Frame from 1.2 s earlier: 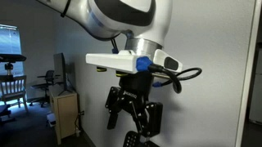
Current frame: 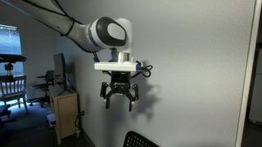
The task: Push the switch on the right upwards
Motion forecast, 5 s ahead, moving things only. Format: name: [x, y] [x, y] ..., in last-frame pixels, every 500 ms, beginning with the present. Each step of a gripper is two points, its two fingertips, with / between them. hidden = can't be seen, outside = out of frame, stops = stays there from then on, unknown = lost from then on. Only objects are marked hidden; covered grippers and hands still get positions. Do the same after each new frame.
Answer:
gripper: [130, 111]/[109, 109] [135, 100]/[116, 102] [135, 98]/[117, 101] [131, 91]/[116, 97] [136, 85]/[124, 92] [139, 79]/[129, 86] [140, 75]/[131, 82] [140, 75]/[132, 83] [140, 75]/[132, 83] [140, 75]/[132, 83] [141, 72]/[133, 81]

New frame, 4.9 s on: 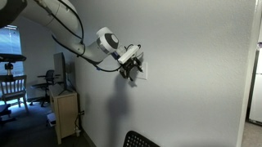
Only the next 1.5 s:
gripper: [141, 72]/[133, 81] [141, 72]/[133, 81] [142, 69]/[132, 78] [138, 72]/[127, 81]

